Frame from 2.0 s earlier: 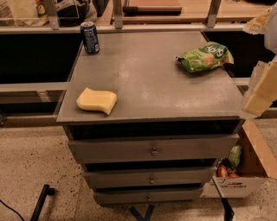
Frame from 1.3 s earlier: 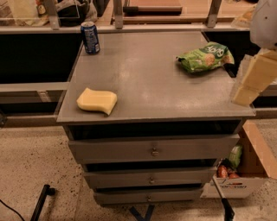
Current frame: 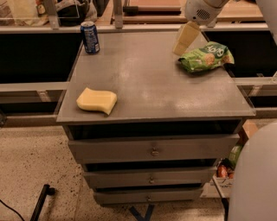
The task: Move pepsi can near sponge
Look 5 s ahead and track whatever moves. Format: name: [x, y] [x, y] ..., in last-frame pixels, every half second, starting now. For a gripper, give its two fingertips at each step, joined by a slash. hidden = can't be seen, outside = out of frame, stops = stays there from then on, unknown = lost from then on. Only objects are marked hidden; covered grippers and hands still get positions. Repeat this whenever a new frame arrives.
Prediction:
robot gripper: [176, 56]/[182, 10] [167, 56]/[174, 11] [148, 55]/[157, 14] [125, 51]/[137, 14] [113, 48]/[126, 14] [106, 47]/[119, 15] [98, 48]/[111, 19] [94, 49]/[106, 21] [90, 51]/[102, 23] [84, 51]/[96, 24] [77, 50]/[88, 23]

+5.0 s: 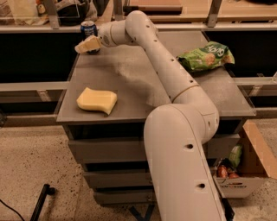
robot gripper: [77, 50]/[88, 23] [77, 50]/[88, 24] [77, 51]/[88, 24] [78, 51]/[88, 24] [79, 51]/[89, 24] [78, 50]/[88, 23] [77, 48]/[87, 23] [80, 42]/[86, 27] [81, 40]/[86, 29] stops

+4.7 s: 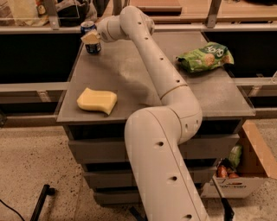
blue pepsi can: [91, 38] [90, 36] [89, 35] [88, 34] [89, 38] [91, 43] [90, 47] [89, 52] [88, 55] [87, 59] [87, 61]
robot gripper: [82, 39]/[87, 29] [81, 38]/[86, 28] [80, 38]/[85, 27] [79, 36]/[83, 25] [80, 39]/[85, 28] [81, 44]/[86, 33] [80, 49]/[85, 38] [80, 54]/[84, 42] [79, 58]/[83, 46] [79, 62]/[83, 50] [78, 63]/[83, 51]

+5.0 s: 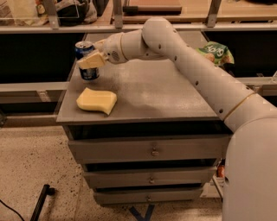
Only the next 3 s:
blue pepsi can: [87, 61] [87, 62] [89, 62] [90, 63] [91, 66] stops
robot gripper: [78, 63]/[83, 51] [79, 65]/[83, 52] [80, 65]/[84, 53] [81, 68]/[86, 51] [79, 78]/[87, 47] [87, 71]/[96, 39] [96, 64]/[106, 32]

